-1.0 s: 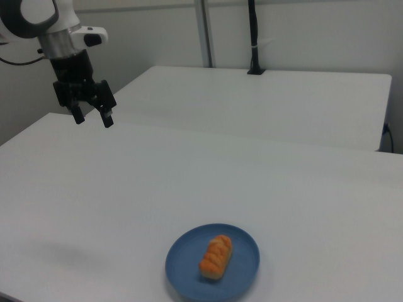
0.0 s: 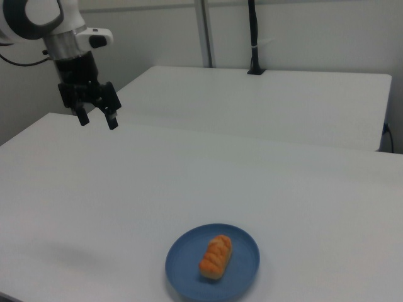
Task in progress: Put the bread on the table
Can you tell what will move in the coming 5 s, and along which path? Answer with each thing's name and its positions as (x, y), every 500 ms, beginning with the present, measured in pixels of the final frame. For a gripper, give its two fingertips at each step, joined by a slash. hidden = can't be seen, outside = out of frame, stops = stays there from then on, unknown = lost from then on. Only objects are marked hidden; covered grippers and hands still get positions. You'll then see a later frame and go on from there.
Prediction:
golden bread loaf: (216, 257) (216, 257) (216, 257) (216, 257) (216, 257) (216, 257) (216, 257) (217, 258) (218, 255) (219, 225) (220, 196)
gripper: (113, 127)/(87, 124) (148, 137)/(118, 133) (201, 159)/(167, 152) (232, 178)/(196, 172) (234, 220)/(201, 212) (230, 250)/(197, 241) (234, 258)/(202, 250) (230, 265)/(205, 258) (225, 264)/(210, 260) (223, 251)/(209, 247) (227, 205)/(212, 202)

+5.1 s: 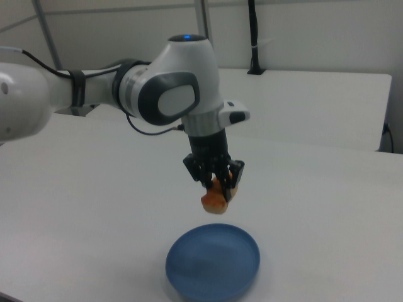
golden bread loaf: (220, 192) (229, 183) (238, 175) (245, 178) (251, 185) (256, 191) stops
gripper: (227, 199)/(212, 196) (235, 176)/(222, 173) (243, 173)/(230, 171) (255, 187)/(243, 185) (265, 194)/(246, 191) (269, 193)/(243, 188) (262, 168)/(235, 165) (229, 142)/(202, 138) (175, 128)/(150, 124) (144, 128)/(117, 124) (132, 136)/(104, 131)

